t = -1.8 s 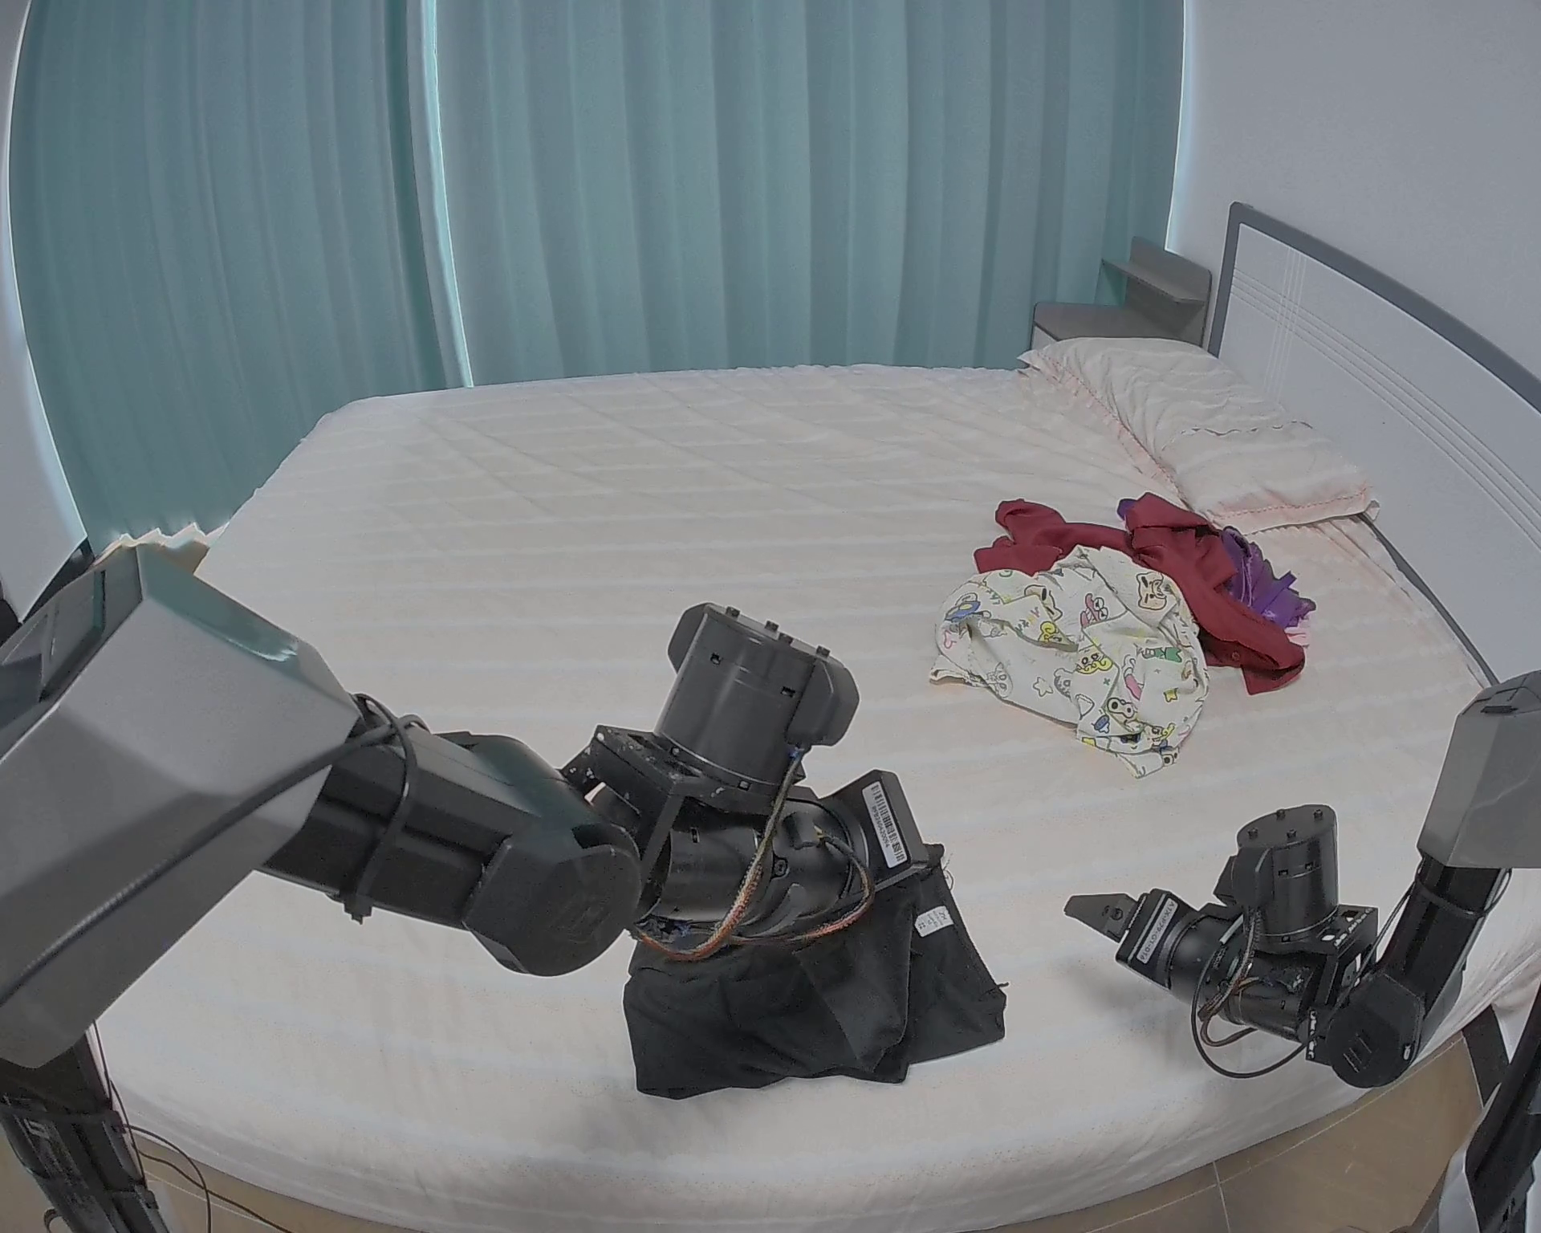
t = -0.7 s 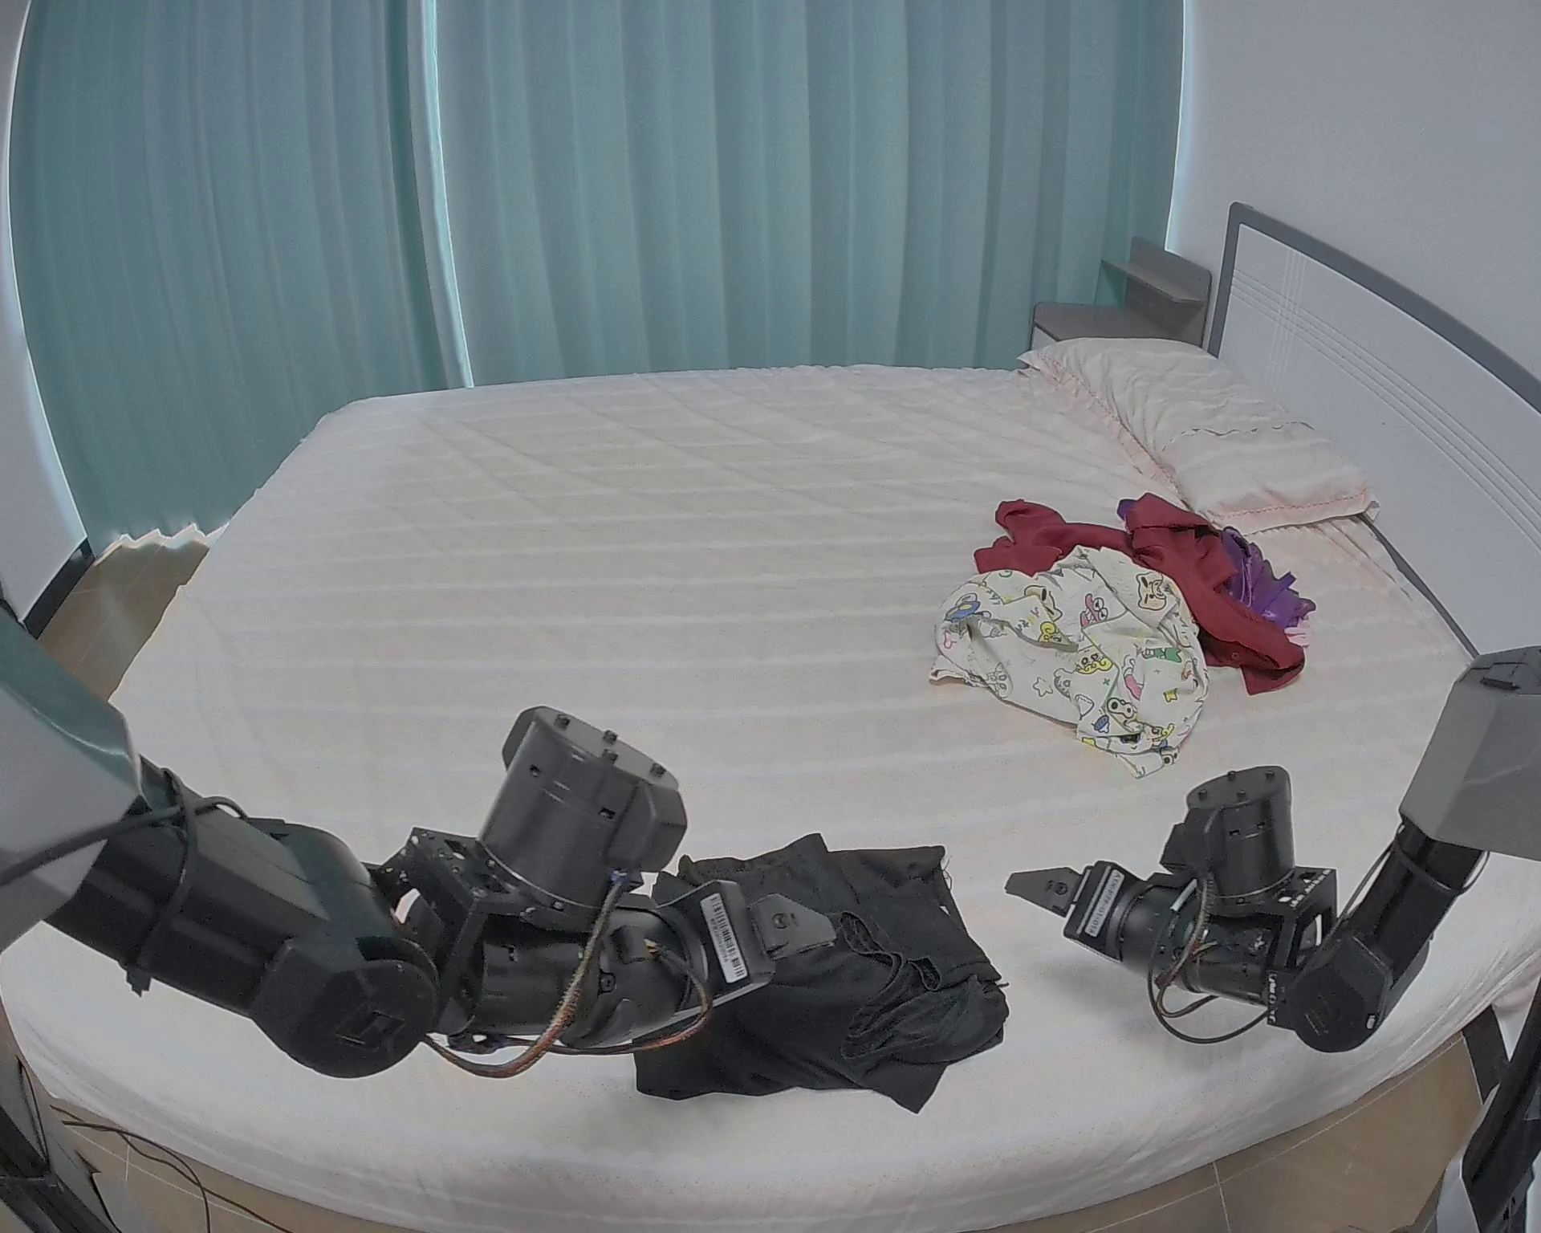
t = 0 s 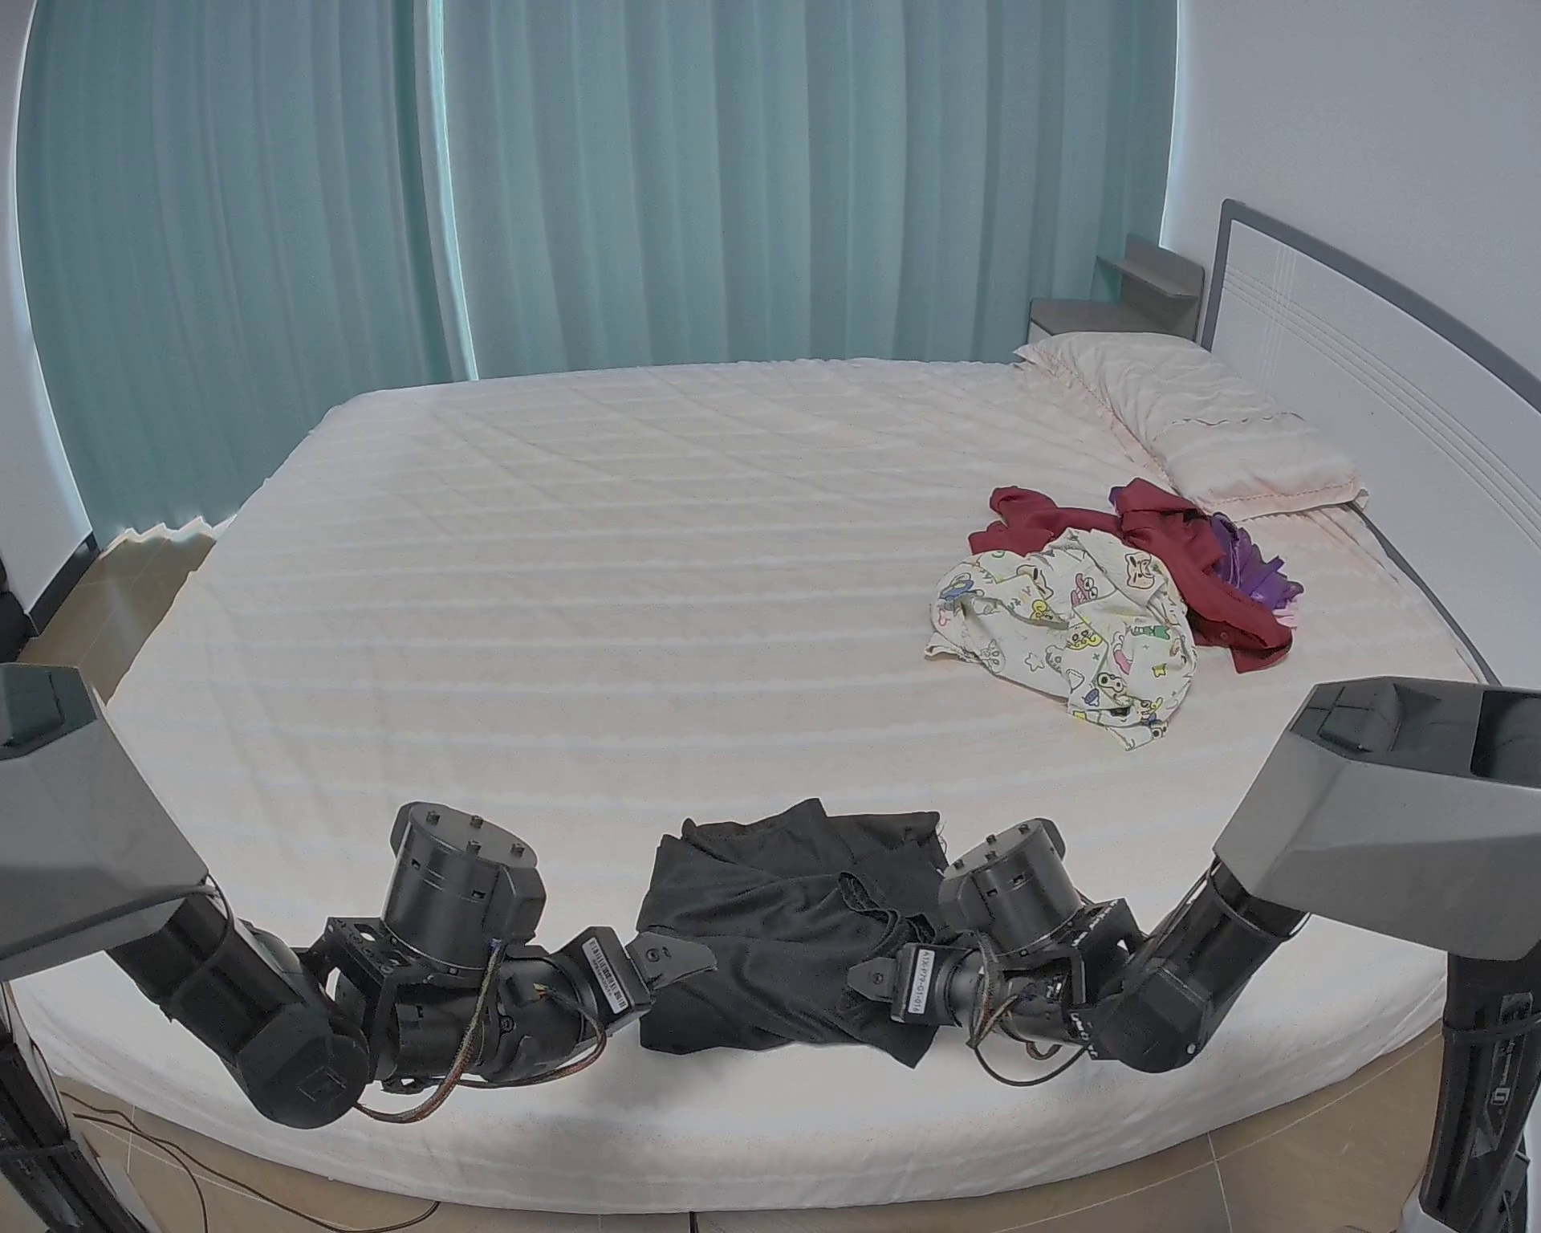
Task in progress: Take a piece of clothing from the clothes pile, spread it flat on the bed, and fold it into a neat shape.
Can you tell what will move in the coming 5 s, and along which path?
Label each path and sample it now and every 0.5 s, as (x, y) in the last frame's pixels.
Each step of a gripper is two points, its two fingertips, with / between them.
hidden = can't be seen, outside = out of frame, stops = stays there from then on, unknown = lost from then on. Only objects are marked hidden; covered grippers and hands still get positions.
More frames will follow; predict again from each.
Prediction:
robot's left gripper: (608, 1026)/(709, 960) (591, 1046)/(691, 983) (587, 1051)/(688, 990) (585, 1055)/(686, 994) (584, 1057)/(685, 996) (583, 1060)/(684, 1000) (582, 1063)/(683, 1003) (582, 1063)/(684, 1003) (576, 953)/(670, 881) (623, 858)/(720, 807) (626, 851)/(718, 813)
robot's right gripper: (861, 972)/(972, 986) (847, 984)/(953, 992) (994, 991)/(1000, 992) (988, 952)/(1069, 964) (903, 867)/(1006, 888) (842, 880)/(946, 881) (911, 850)/(919, 851) (941, 774)/(949, 776) (945, 797)/(967, 803) (936, 819)/(1025, 843) (967, 883)/(1059, 901)

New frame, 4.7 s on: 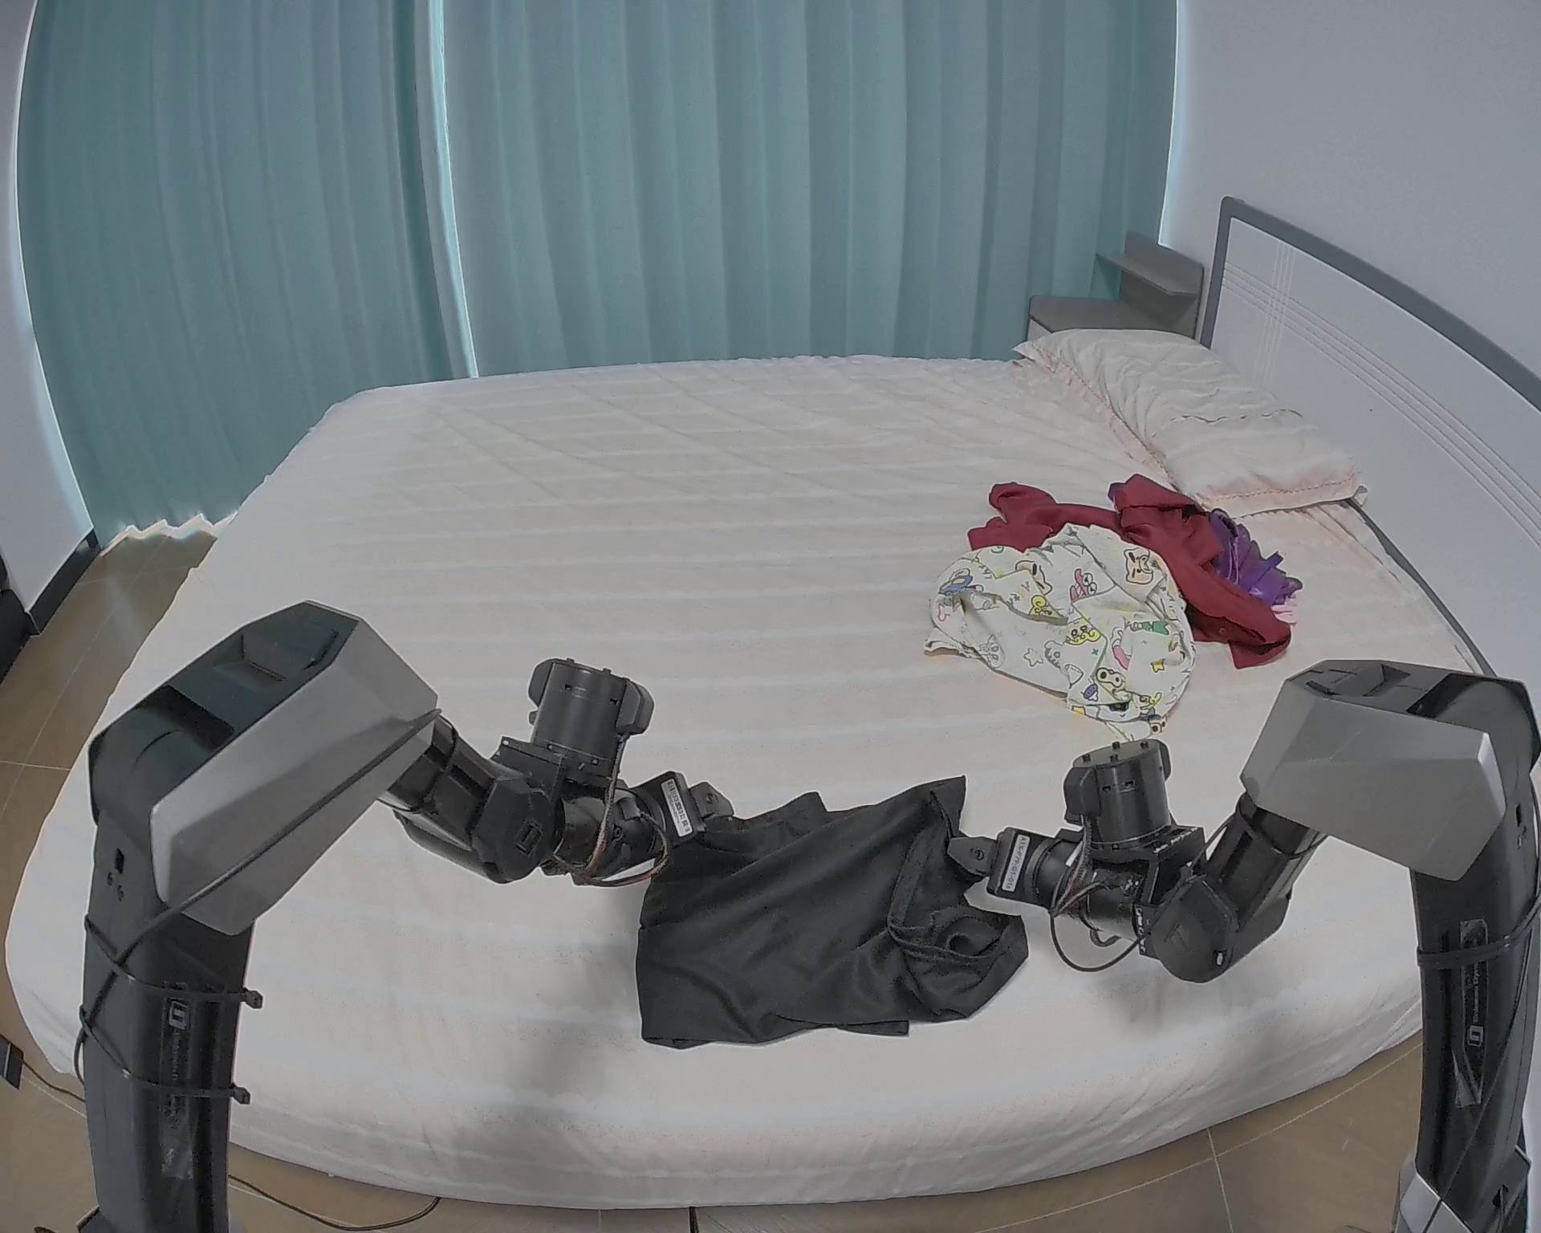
robot's left gripper: (628, 853)/(724, 812) (640, 853)/(700, 828) (646, 844)/(652, 841) (631, 842)/(637, 839) (622, 839)/(629, 837) (614, 845)/(620, 842) (614, 856)/(620, 853) stops
robot's right gripper: (957, 842)/(1047, 865) (966, 886)/(1059, 904) (908, 936)/(1008, 942) (957, 947)/(974, 948) (1053, 963)/(1058, 963) (997, 922)/(1096, 928) (943, 809)/(1037, 831) (886, 813)/(982, 824) (918, 797)/(1011, 814) (949, 763)/(1038, 790) (902, 824)/(999, 829)

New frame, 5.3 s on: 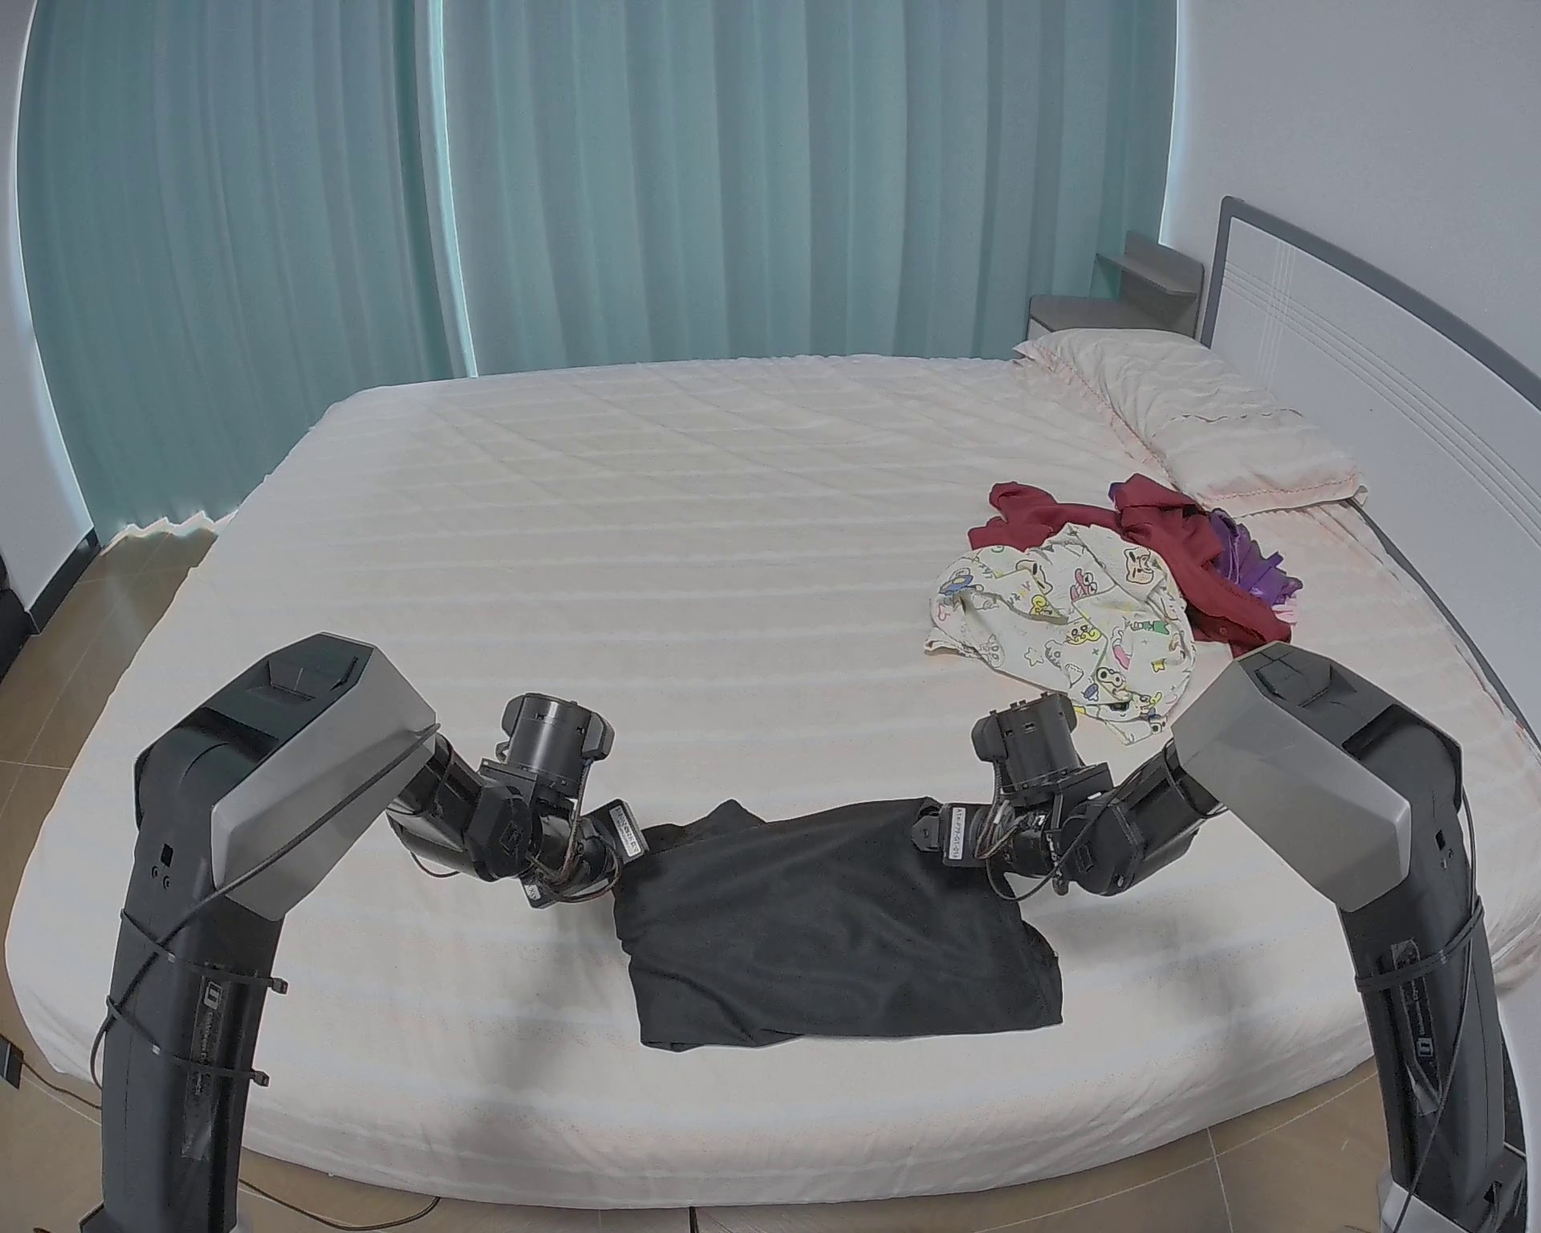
robot's left gripper: (608, 864)/(614, 861) (607, 864)/(613, 861) (603, 863)/(608, 860) (603, 864)/(609, 861) (593, 859)/(599, 857) (583, 860)/(607, 847) (541, 877)/(625, 831) (522, 939)/(606, 886) stops
robot's right gripper: (923, 829)/(1019, 833) (981, 786)/(1071, 803) (935, 785)/(1021, 812) (953, 798)/(958, 800) (986, 762)/(990, 764) (965, 749)/(1002, 765) (952, 788)/(1036, 821) (960, 905)/(1045, 918) (1007, 927)/(1012, 928) (1037, 942)/(1042, 943) (1052, 941)/(1057, 942)

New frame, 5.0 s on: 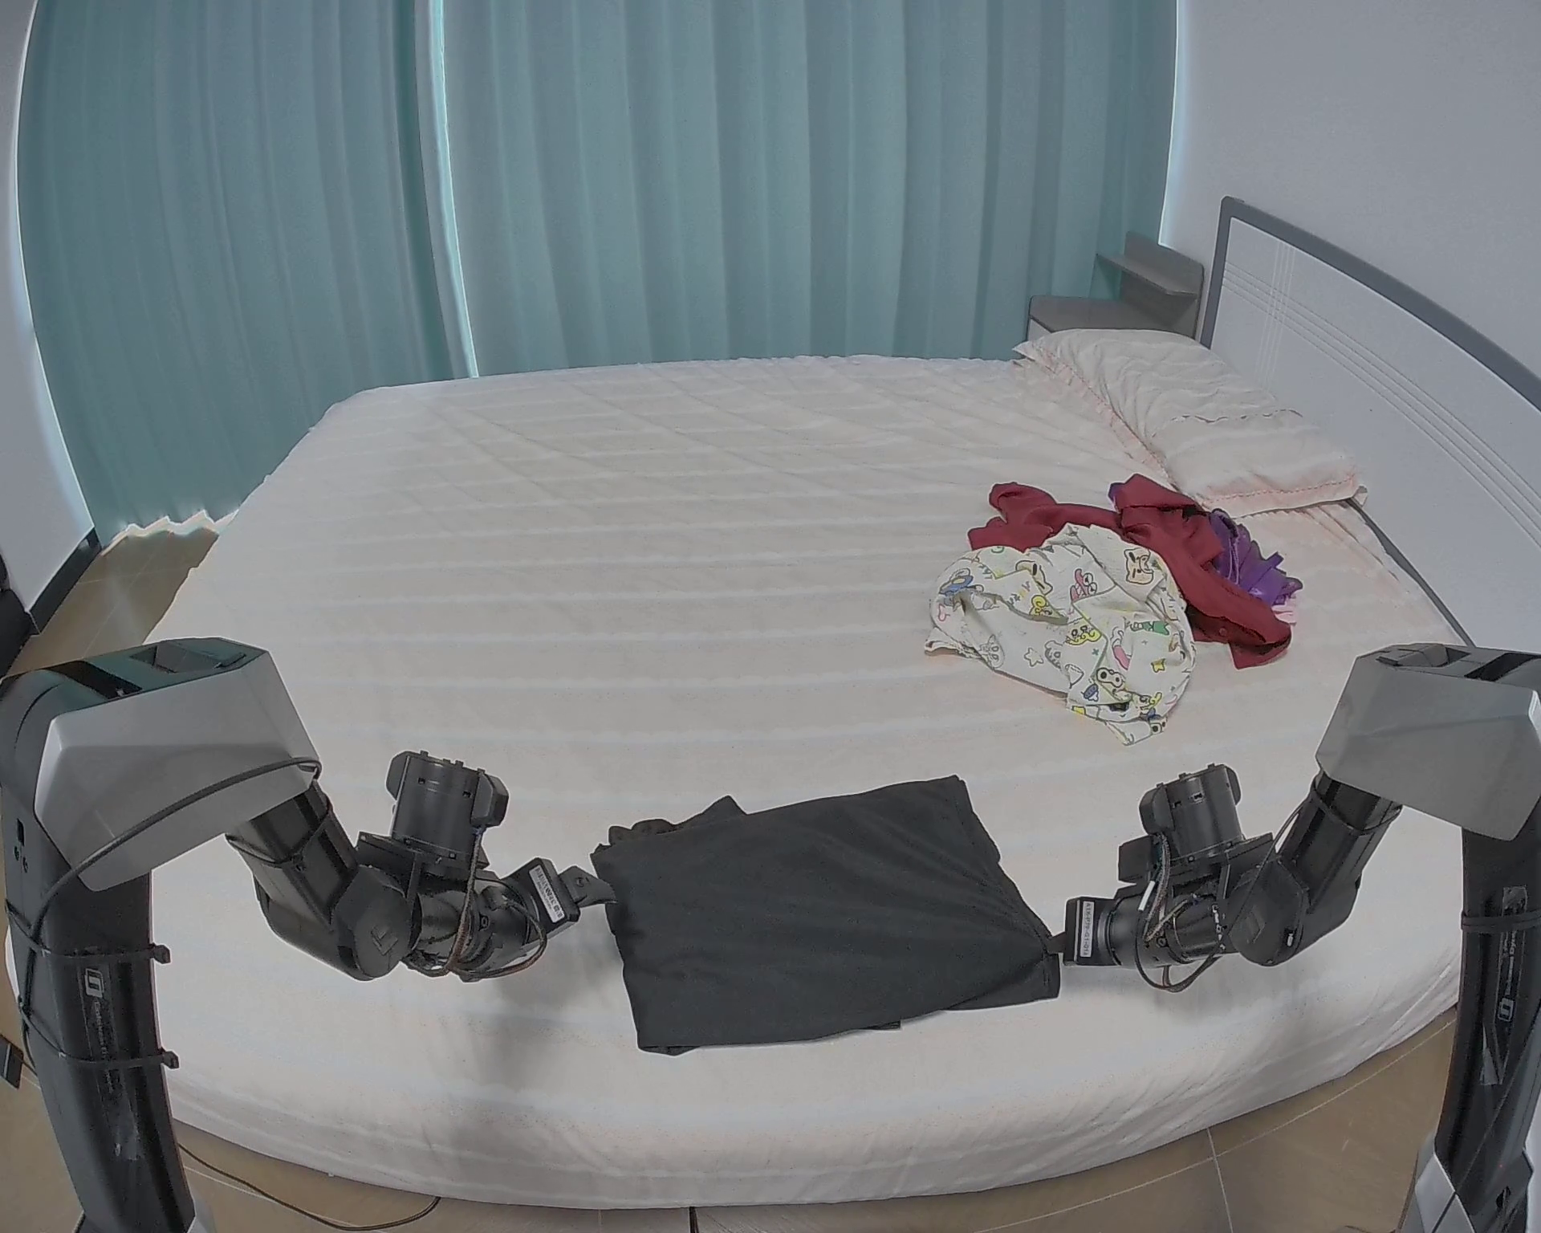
black shorts: (824, 915) (824, 915) (824, 915) (824, 915) (824, 915) (820, 915) (817, 917) (818, 917) (836, 920) (845, 925) (852, 944)
robot's left gripper: (522, 948)/(608, 896) (531, 944)/(620, 896) (546, 943)/(645, 911) (584, 941)/(684, 911) (622, 936)/(723, 908) (673, 930)/(681, 928) (672, 917)/(679, 914) (682, 915)/(689, 912) (698, 910)/(706, 907) (702, 911)/(710, 908) (642, 971)/(723, 943)
robot's right gripper: (1052, 941)/(1057, 942) (1005, 929)/(1089, 936) (953, 887)/(1038, 903) (904, 885)/(990, 899) (861, 892)/(948, 905) (900, 899)/(907, 900) (912, 887)/(918, 888) (919, 875)/(926, 876) (943, 870)/(949, 872) (959, 870)/(965, 872) (937, 888)/(989, 899)

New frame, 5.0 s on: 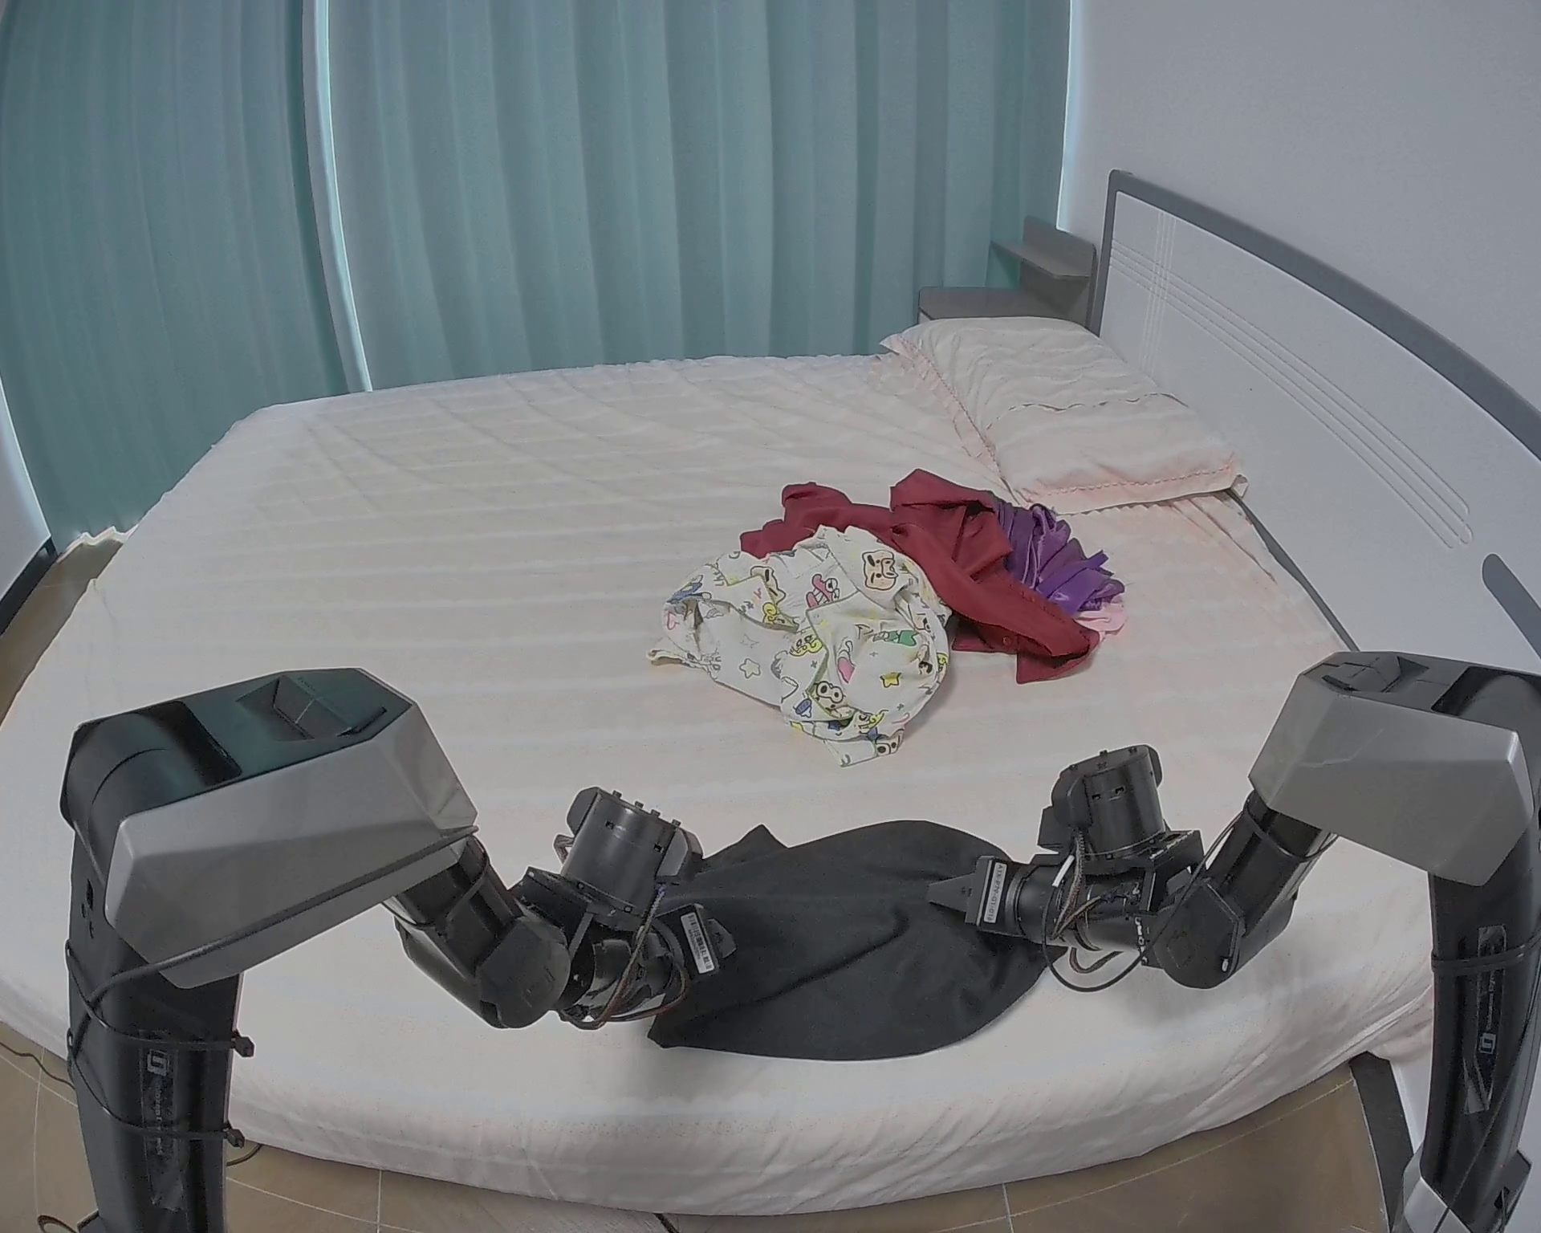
robot's left gripper: (642, 971)/(723, 943) (607, 932)/(706, 891) (648, 904)/(673, 894) (644, 872)/(652, 868) (647, 864)/(654, 860) (636, 834)/(643, 830) (594, 859)/(660, 823) (566, 857)/(652, 806) (558, 854)/(645, 798) (595, 867)/(685, 815) (612, 874)/(702, 824)
robot's right gripper: (937, 888)/(989, 899) (956, 846)/(1040, 872) (967, 825)/(1048, 856) (946, 800)/(1023, 839) (924, 831)/(964, 852) (947, 769)/(951, 772) (947, 783)/(951, 785) (1008, 803)/(1012, 805) (976, 759)/(1051, 788) (1009, 898)/(1080, 905) (1046, 958)/(1056, 958)

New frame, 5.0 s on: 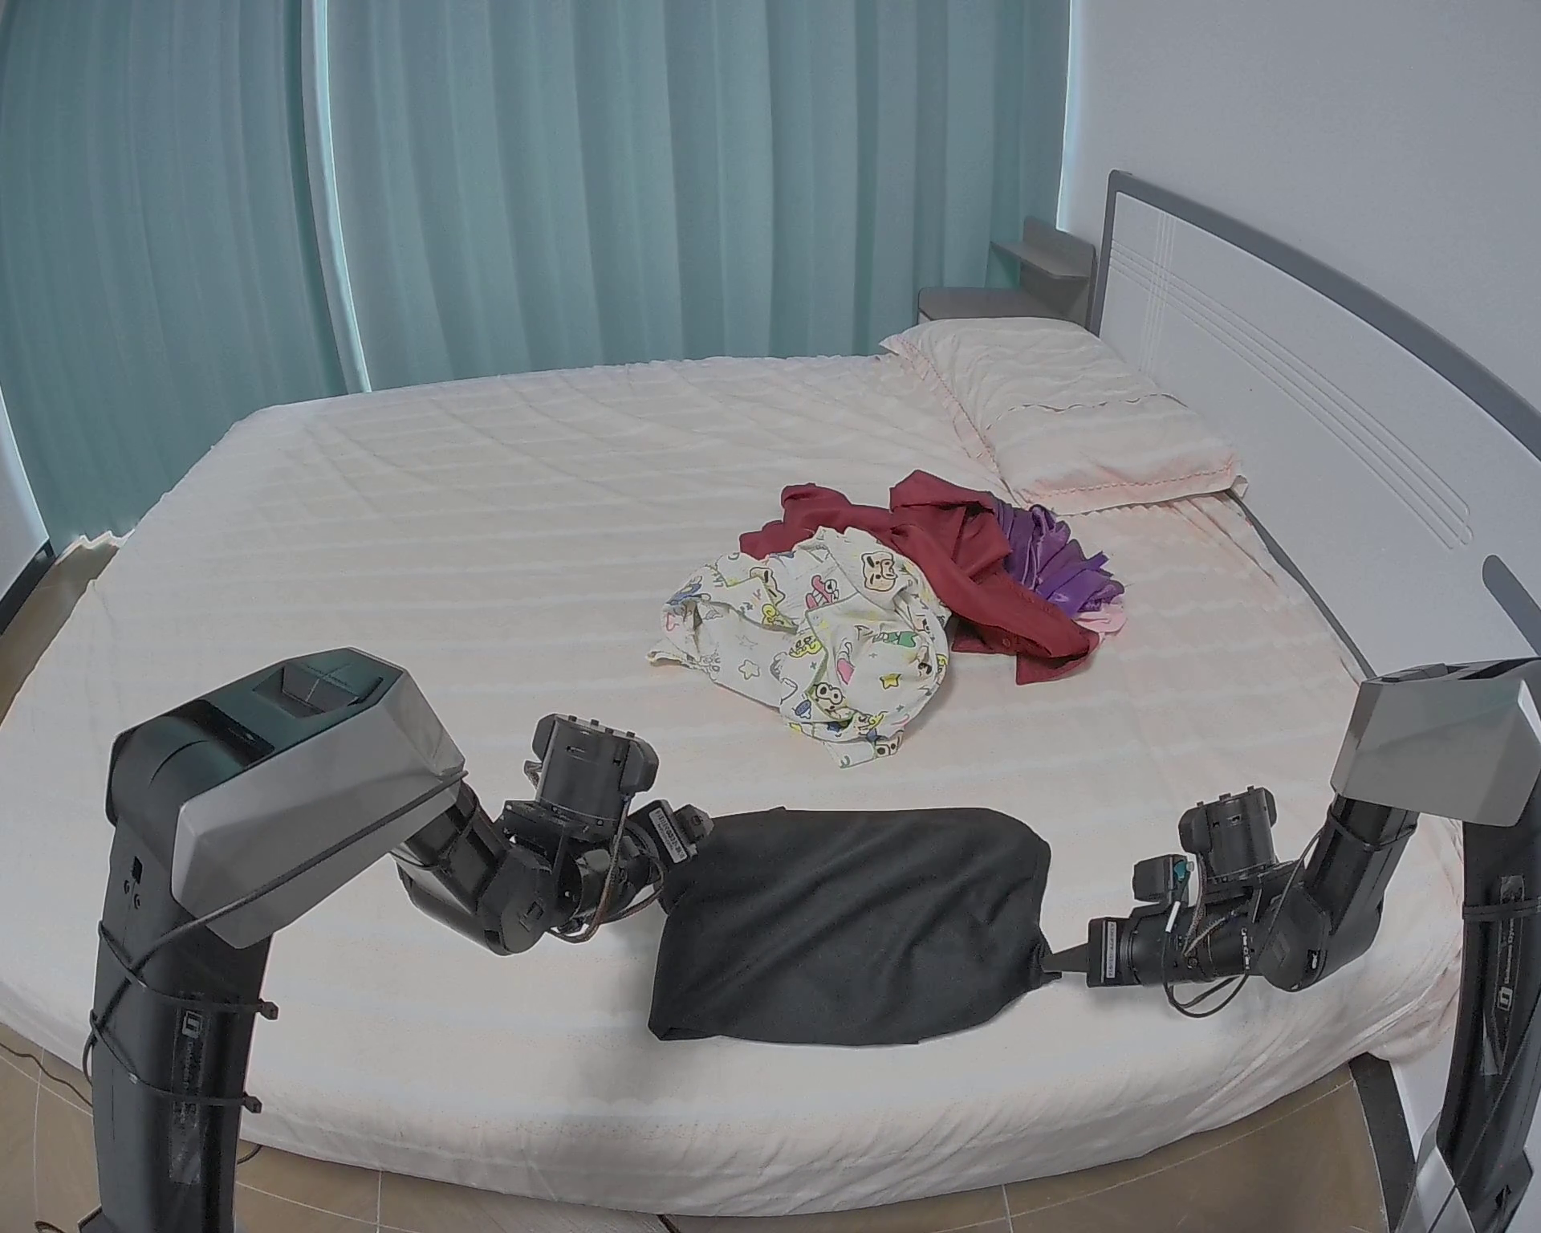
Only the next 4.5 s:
robot's left gripper: (612, 874)/(702, 824) (609, 873)/(699, 823) (612, 856)/(703, 804) (626, 859)/(719, 806) (626, 860)/(719, 808) (645, 859)/(738, 802) (691, 875)/(784, 817) (669, 898)/(762, 849) (608, 822)/(695, 754) (464, 678)/(542, 581)
robot's right gripper: (1046, 958)/(1056, 958) (1087, 988)/(1091, 988) (1050, 948)/(1122, 944) (987, 823)/(1059, 859) (1003, 829)/(1007, 831) (997, 797)/(1037, 818) (996, 774)/(1066, 814) (1003, 780)/(1073, 820) (1057, 724)/(1126, 772) (1187, 627)/(1252, 690)

